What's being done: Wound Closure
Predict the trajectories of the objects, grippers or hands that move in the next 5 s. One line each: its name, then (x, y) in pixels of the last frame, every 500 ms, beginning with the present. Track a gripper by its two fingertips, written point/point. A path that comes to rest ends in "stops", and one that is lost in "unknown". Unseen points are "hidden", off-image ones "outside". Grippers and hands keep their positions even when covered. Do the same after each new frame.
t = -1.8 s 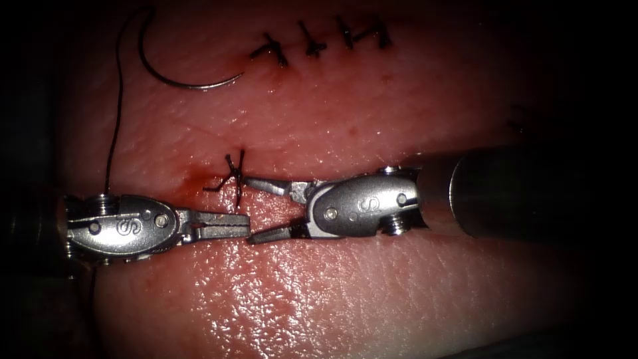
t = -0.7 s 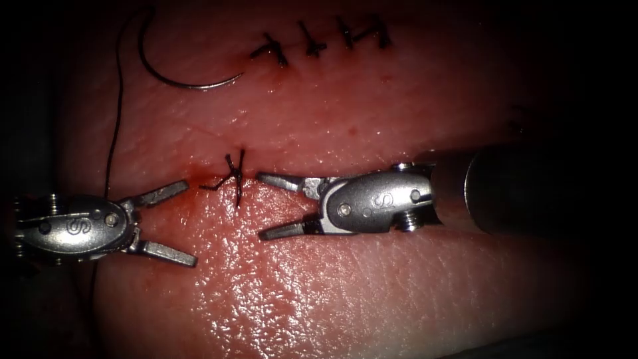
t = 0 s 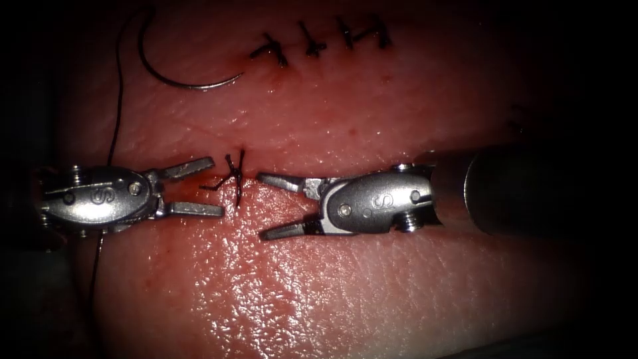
short black suture thread piece: (214, 183) (216, 184) (218, 185) (221, 188) (223, 191) (225, 193) (226, 196) (225, 201) (222, 211) (249, 228) (328, 270)
left gripper: (212, 162)/(223, 211) (218, 173)/(223, 200) (223, 181)/(223, 193) (227, 185)/(227, 197) (230, 188)/(230, 201) (233, 192)/(233, 204) (233, 195)/(233, 208) (231, 201)/(231, 214) (227, 212)/(227, 224) (255, 231)/(255, 244) (336, 274)/(335, 287)
right gripper: (257, 177)/(260, 235) (253, 174)/(256, 232) (242, 168)/(244, 226) (213, 153)/(214, 211) (183, 142)/(185, 201) (170, 146)/(174, 205) (162, 168)/(167, 203) (158, 182)/(164, 202) (184, 161)/(183, 201) (268, 130)/(257, 190) (367, 119)/(352, 178)

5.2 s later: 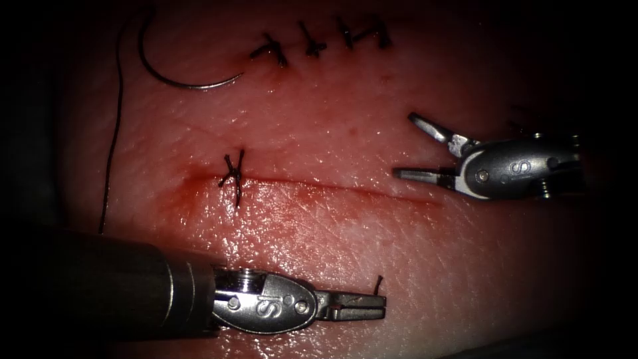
short black suture thread piece: (376, 296) (390, 318) (405, 339) (357, 331) (299, 319) (260, 311) hidden hidden hidden (290, 325) (292, 327)
left gripper: (385, 301)/(384, 314) (392, 297)/(390, 335) (399, 293)/(396, 355) (348, 281)/(343, 338) (292, 271)/(283, 320) (281, 269)/(271, 325) (353, 291)/(339, 349) (344, 284)/(326, 342) (282, 256)/(259, 317) (238, 232)/(225, 300) (237, 209)/(240, 294)
right gripper: (410, 116)/(393, 173) (407, 116)/(390, 173) (405, 117)/(387, 174) (398, 118)/(380, 175) (387, 120)/(370, 176) (384, 122)/(366, 178) (384, 122)/(366, 178) (383, 123)/(365, 179) (381, 123)/(364, 179) (377, 124)/(360, 180) (376, 127)/(359, 184)

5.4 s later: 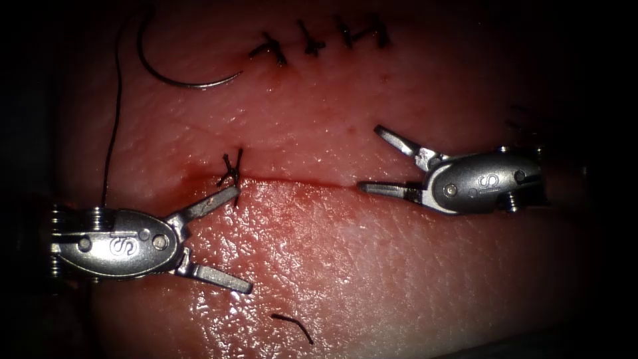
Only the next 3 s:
left gripper: (237, 190)/(251, 289) (236, 144)/(245, 248) (221, 89)/(236, 162) (205, 58)/(222, 115) (200, 53)/(214, 115) (202, 53)/(211, 110) (209, 61)/(214, 107)

